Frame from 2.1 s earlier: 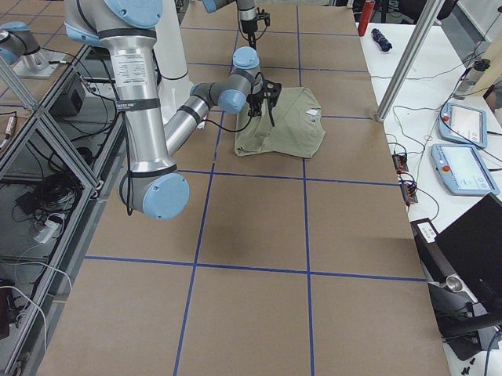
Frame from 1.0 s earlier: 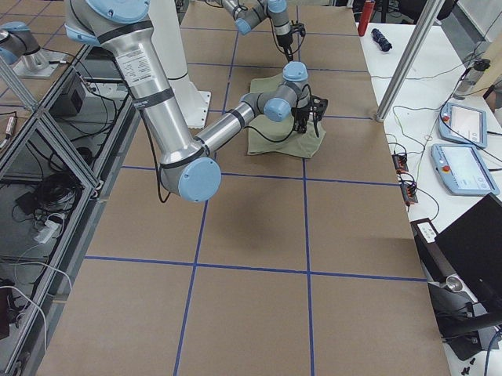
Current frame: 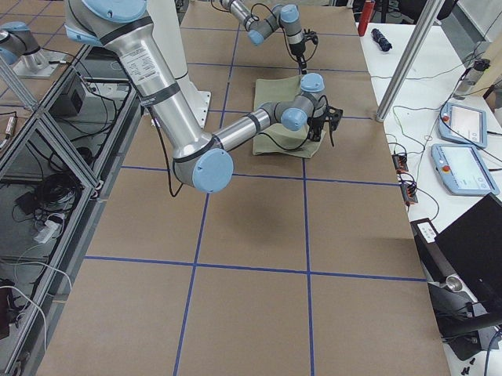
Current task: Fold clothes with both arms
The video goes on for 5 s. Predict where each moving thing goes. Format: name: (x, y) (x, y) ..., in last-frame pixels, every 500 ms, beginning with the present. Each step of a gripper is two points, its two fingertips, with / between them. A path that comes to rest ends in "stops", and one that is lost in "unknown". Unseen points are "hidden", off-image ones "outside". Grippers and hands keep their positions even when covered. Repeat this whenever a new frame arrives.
robot's right gripper: (318, 140)/(317, 140) (319, 143)/(319, 143) (323, 146)/(322, 146) (324, 145)/(324, 146) (324, 144)/(323, 144) (324, 141)/(322, 145) (319, 131)/(314, 147) (284, 137)/(279, 154) (269, 143)/(265, 158) (264, 147)/(263, 152) (258, 146)/(258, 147)

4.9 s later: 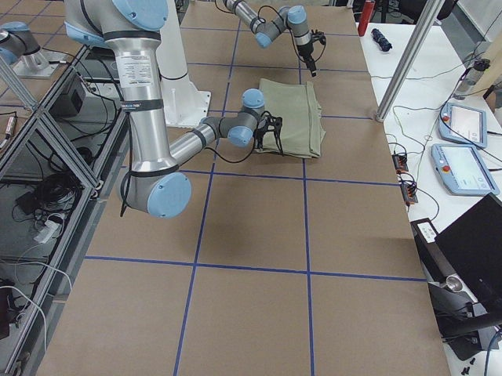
olive green shirt: (289, 119) (271, 127) (247, 132) (239, 133) (237, 134) (237, 134) (237, 134) (238, 133) (243, 129) (249, 125) (268, 123)
robot's left gripper: (309, 69)/(313, 77) (308, 69)/(313, 77) (308, 69)/(312, 77) (306, 69)/(311, 77) (282, 77)/(286, 84) (253, 89)/(257, 96) (247, 91)/(252, 98) (247, 94)/(250, 99) (248, 95)/(248, 96) (269, 88)/(270, 88) (297, 90)/(297, 91)
robot's right gripper: (259, 146)/(259, 146) (231, 147)/(231, 147) (191, 141)/(191, 141) (184, 134)/(183, 140) (220, 110)/(216, 128) (239, 107)/(234, 125) (241, 107)/(236, 125) (241, 107)/(237, 125) (242, 107)/(237, 126) (243, 109)/(238, 128) (246, 112)/(241, 130)

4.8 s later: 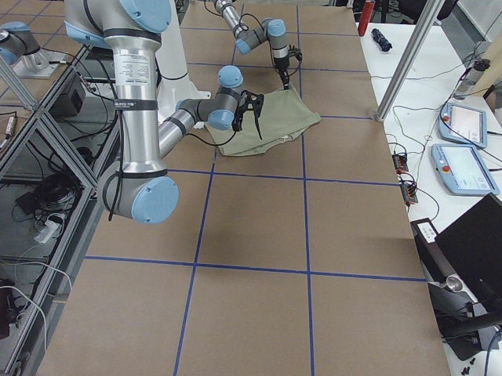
olive green shirt: (264, 123) (274, 122) (283, 121) (289, 121) stops
robot's left gripper: (287, 90)/(287, 90) (311, 92)/(311, 92) (325, 98)/(325, 99) (327, 99)/(327, 100) (328, 93)/(330, 98) (317, 81)/(318, 88) (307, 69)/(307, 75) stops
robot's right gripper: (245, 111)/(240, 129) (246, 112)/(241, 130) (247, 112)/(242, 130) (247, 112)/(242, 130) (252, 111)/(247, 128) (254, 108)/(252, 122) (249, 116)/(249, 127) (240, 120)/(241, 131) (237, 124)/(237, 134) (235, 127)/(236, 137) (236, 133)/(236, 143)

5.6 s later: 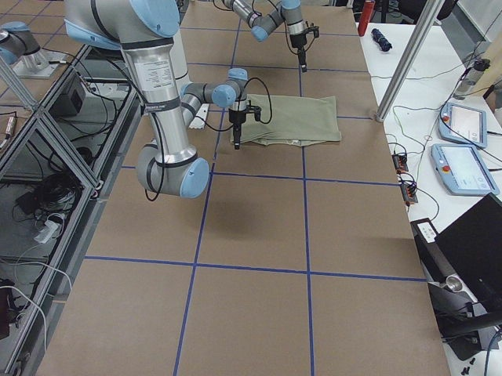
robot's right gripper: (237, 139)/(237, 149) (254, 125)/(256, 135) (271, 131)/(274, 141) (272, 136)/(275, 146) (274, 145)/(277, 155) (277, 140)/(280, 150) (290, 131)/(295, 140) (310, 137)/(317, 146) (319, 135)/(325, 145) (322, 137)/(329, 147) (327, 144)/(335, 154)

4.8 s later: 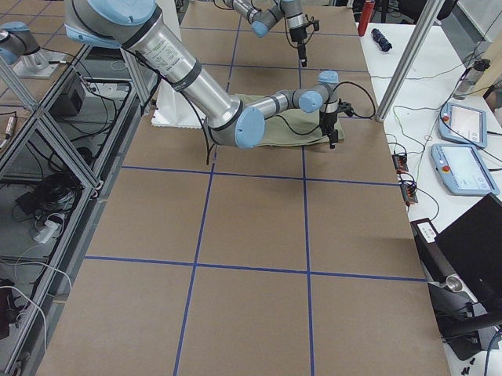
robot's left gripper: (305, 63)/(304, 68) (305, 63)/(304, 68) (293, 66)/(294, 70) (261, 82)/(267, 85) (243, 88)/(250, 95) (237, 93)/(243, 100) (238, 97)/(244, 103) (240, 99)/(243, 103) (241, 100)/(242, 100) (239, 97)/(240, 97) (238, 96)/(238, 96)
robot's right gripper: (324, 140)/(332, 149) (330, 142)/(338, 152) (319, 129)/(327, 141) (292, 118)/(296, 133) (282, 112)/(285, 128) (281, 114)/(284, 130) (282, 114)/(284, 130) (281, 115)/(284, 131) (281, 116)/(284, 132) (269, 112)/(268, 128) (245, 116)/(239, 129)

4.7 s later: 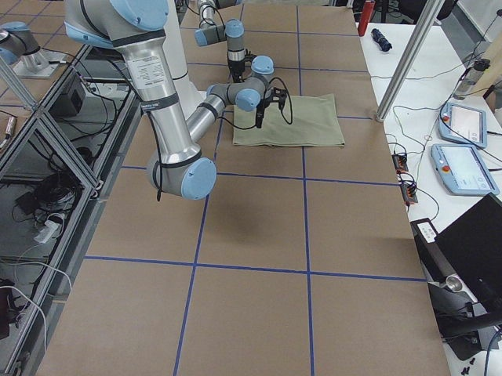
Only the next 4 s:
robot's right gripper: (260, 112)/(257, 127) (240, 119)/(233, 131) (237, 124)/(228, 135) (237, 126)/(228, 137) (236, 128)/(227, 138) (235, 129)/(226, 139) (234, 130)/(227, 139) (232, 132)/(231, 133) (235, 127)/(234, 128)

